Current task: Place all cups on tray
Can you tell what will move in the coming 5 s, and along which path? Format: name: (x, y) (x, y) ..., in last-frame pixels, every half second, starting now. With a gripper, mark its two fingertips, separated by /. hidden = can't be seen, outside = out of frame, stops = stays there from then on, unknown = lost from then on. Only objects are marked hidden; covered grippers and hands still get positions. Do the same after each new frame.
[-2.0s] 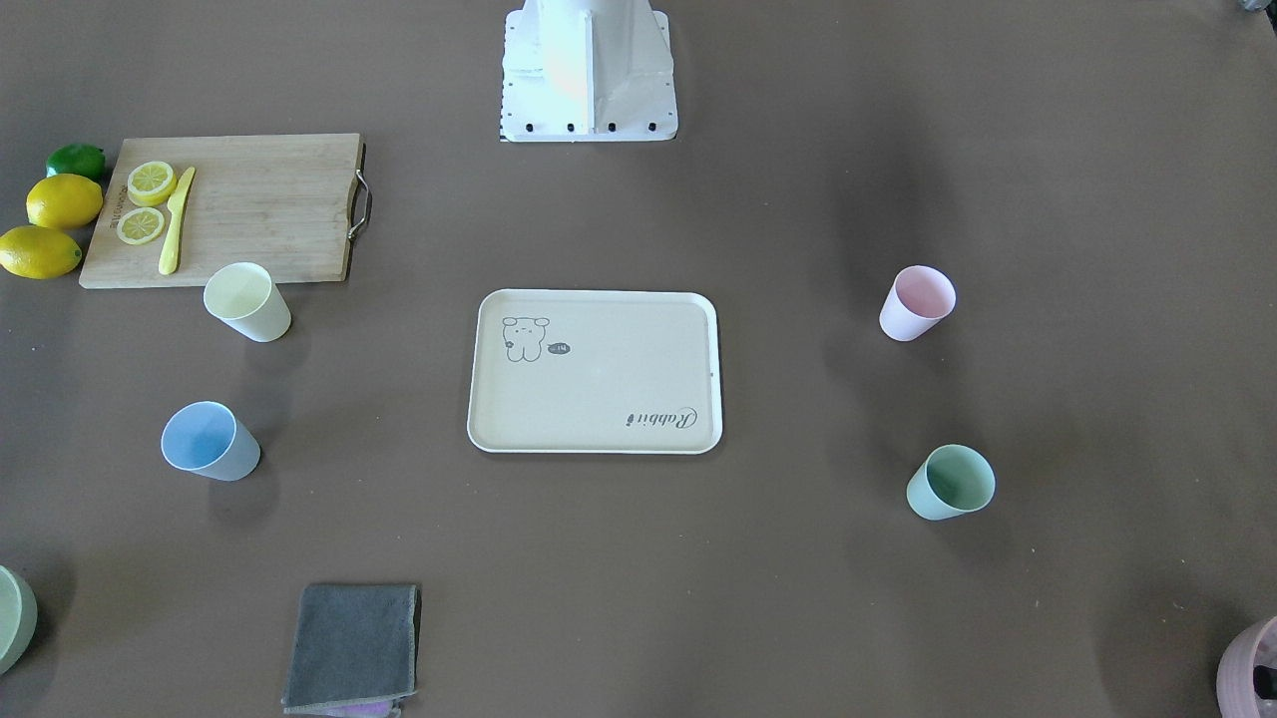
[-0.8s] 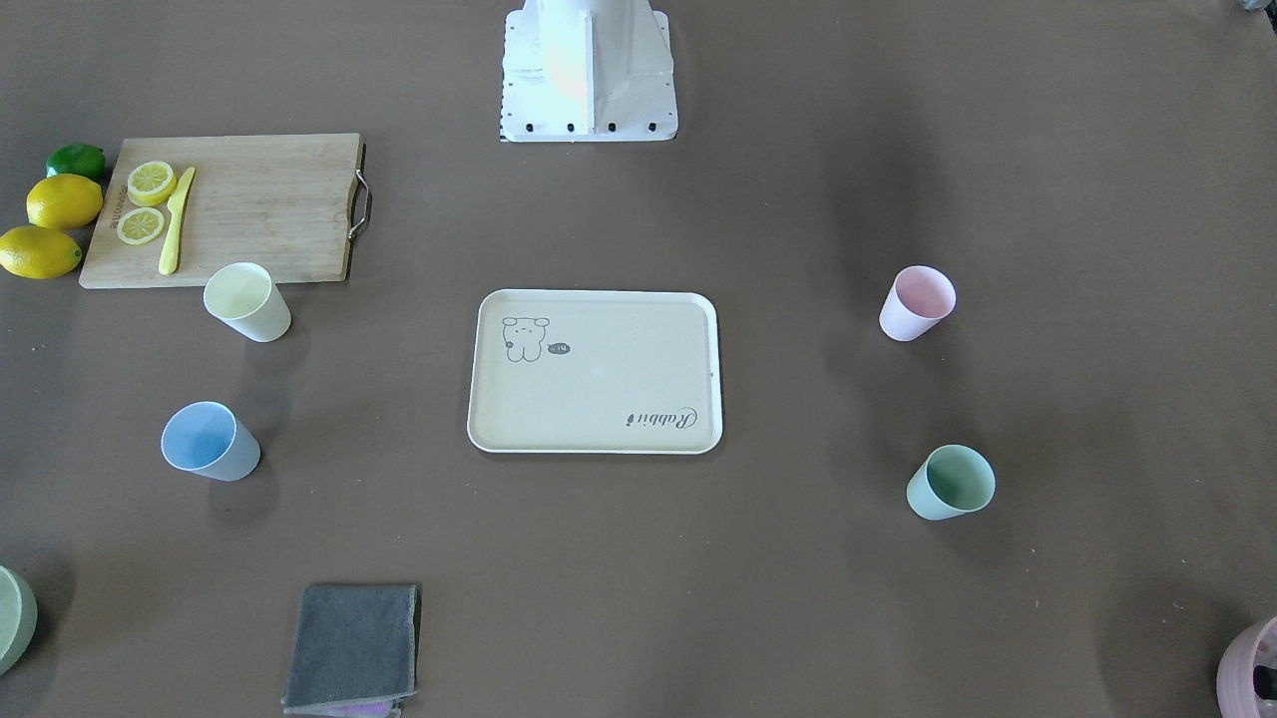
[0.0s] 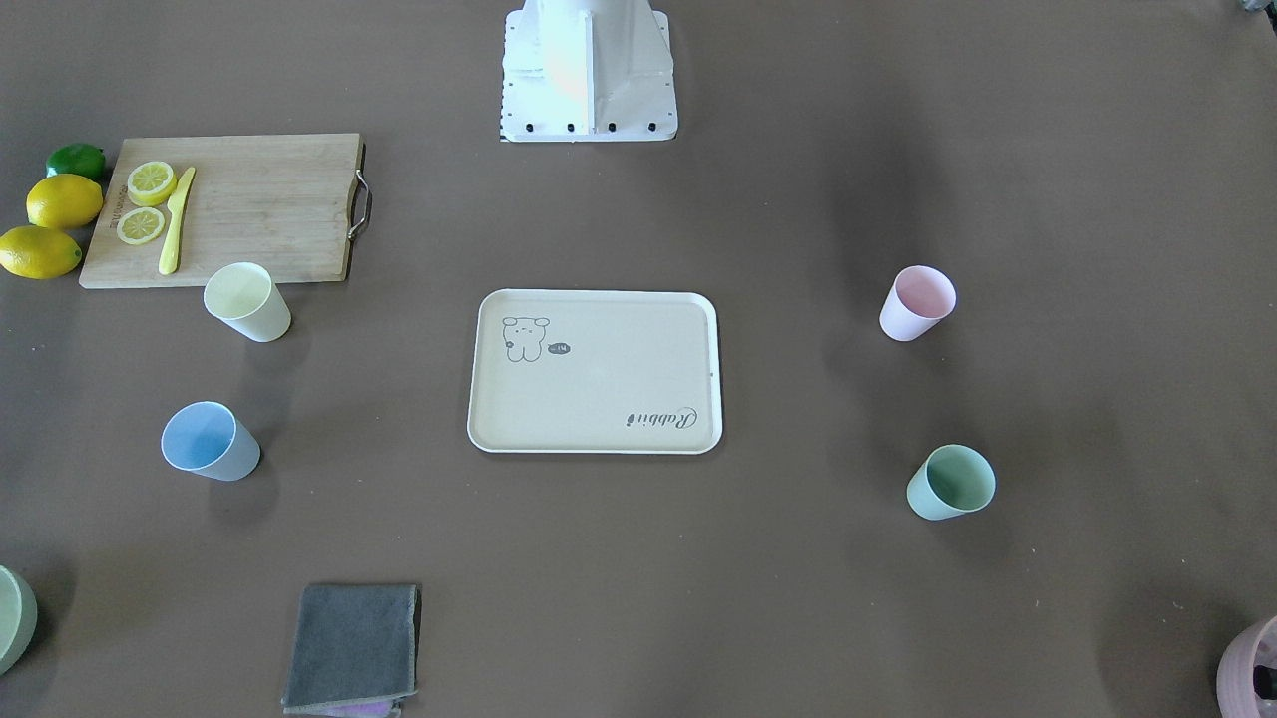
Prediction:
pale yellow cup: (247, 301) (247, 301) (247, 301) (247, 301) (275, 304) (306, 308) (362, 312) (433, 316) (509, 319) stops
pink cup: (916, 303) (916, 303) (916, 303) (916, 303) (916, 303) (916, 303) (886, 305) (838, 307) (727, 321) (705, 322) (686, 323)
robot's left gripper: outside/(1275, 199) (1270, 240)/(1200, 227) (1162, 267)/(1094, 258) (1098, 281)/(1031, 271) (1046, 286)/(981, 276) (990, 299)/(930, 291) (945, 304)/(926, 302) (878, 310)/(876, 310) (750, 322)/(747, 322) (712, 321)/(710, 321) (725, 321)/(688, 320)
robot's right gripper: outside outside (128, 288)/(60, 305) (214, 289)/(151, 307) (241, 295)/(204, 306) (263, 309)/(261, 309) (335, 317)/(333, 317) (423, 323)/(421, 323) (483, 320)/(481, 321) (489, 319)/(485, 320) (509, 322)/(455, 324)

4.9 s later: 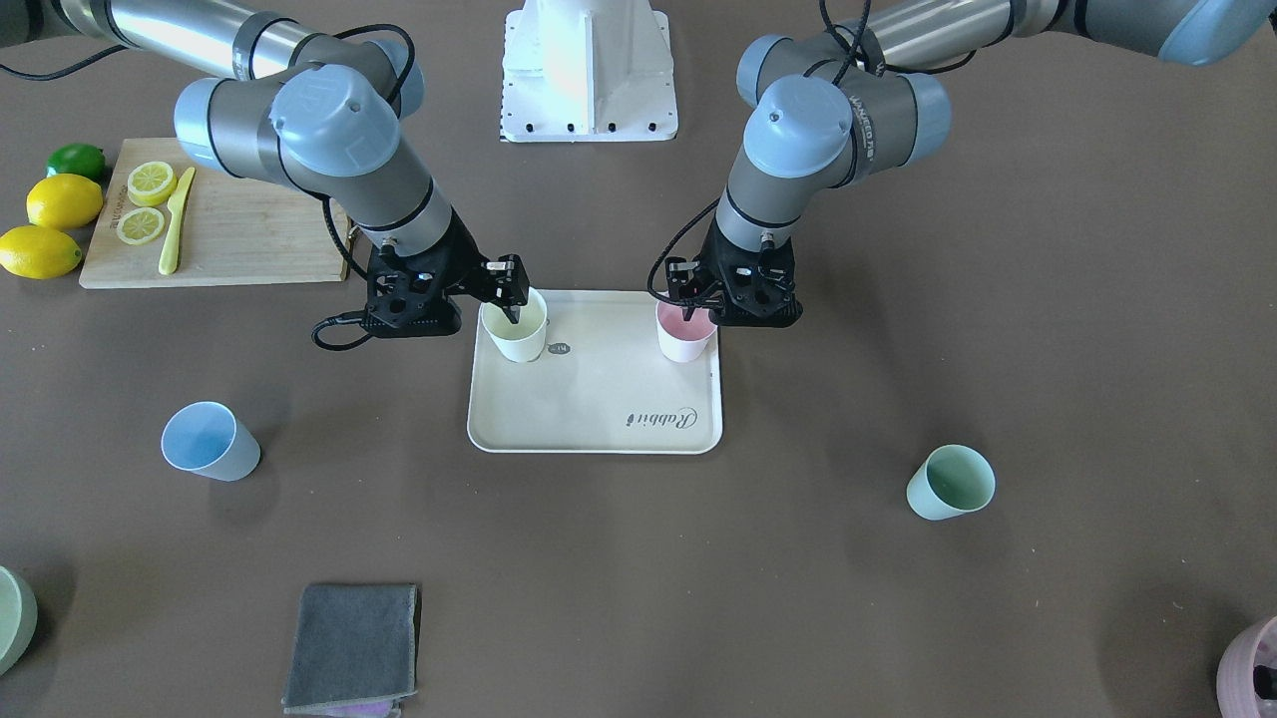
blue cup: (210, 441) (210, 441) (210, 441) (214, 441) (243, 441) (271, 441) (328, 434) (424, 417) (454, 407) (485, 398) (513, 389)
green cup: (950, 483) (950, 483) (950, 483) (950, 482) (949, 478) (948, 473) (931, 468) (880, 459) (814, 442) (748, 426) (688, 411)
robot's left gripper: (723, 320)/(686, 319) (834, 357)/(758, 353) (998, 428)/(915, 421) (1031, 447)/(948, 441) (1046, 471)/(964, 466) (1032, 482)/(966, 478) (971, 470)/(964, 470) (889, 464)/(884, 464) (755, 426)/(752, 426) (709, 402)/(706, 402) (742, 403)/(688, 403)
robot's right gripper: (513, 320)/(463, 322) (368, 375)/(290, 379) (169, 445)/(82, 451) (167, 441)/(87, 444) (204, 429)/(140, 431) (213, 434)/(209, 435) (294, 442)/(291, 442) (420, 410)/(417, 410) (476, 384)/(473, 384) (488, 383)/(486, 382) (496, 388)/(452, 388)

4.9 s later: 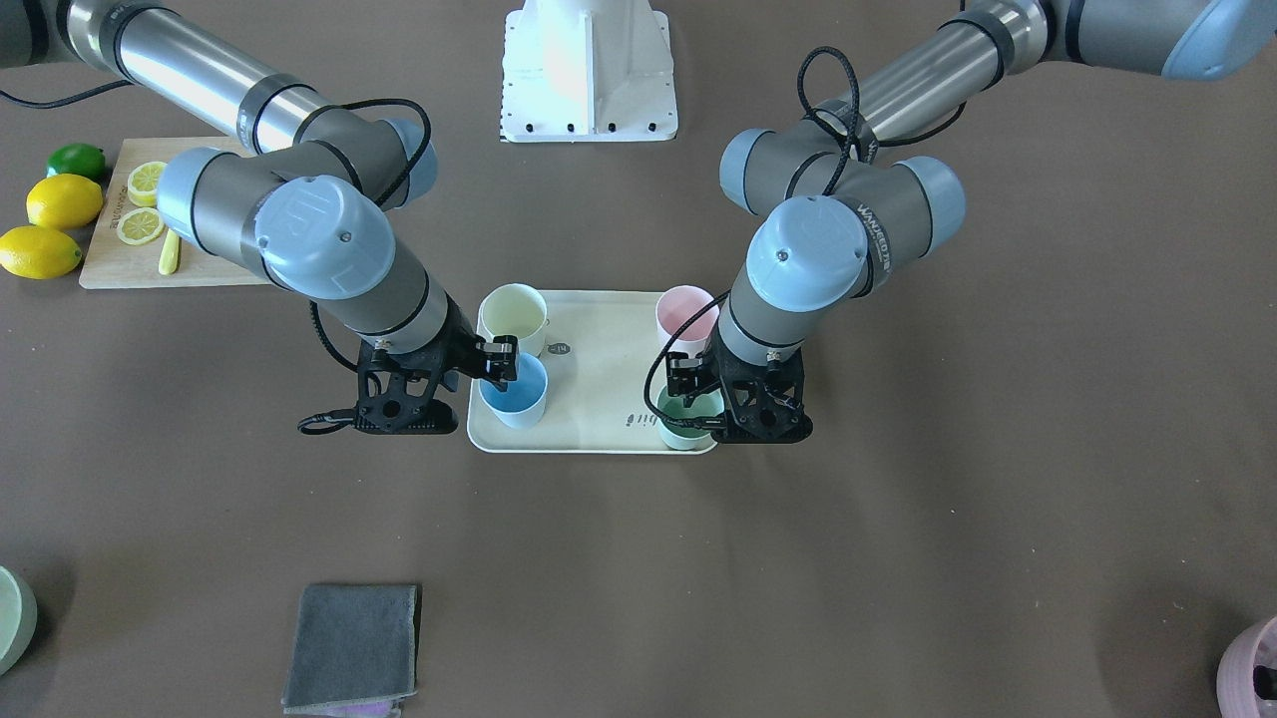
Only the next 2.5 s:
robot's left gripper: (735, 403)/(686, 403) (873, 390)/(793, 388) (1157, 390)/(1066, 375) outside/(1259, 328) outside outside/(1275, 308)
robot's right gripper: (499, 387)/(462, 387) (337, 414)/(257, 418) (30, 425)/outside outside outside outside

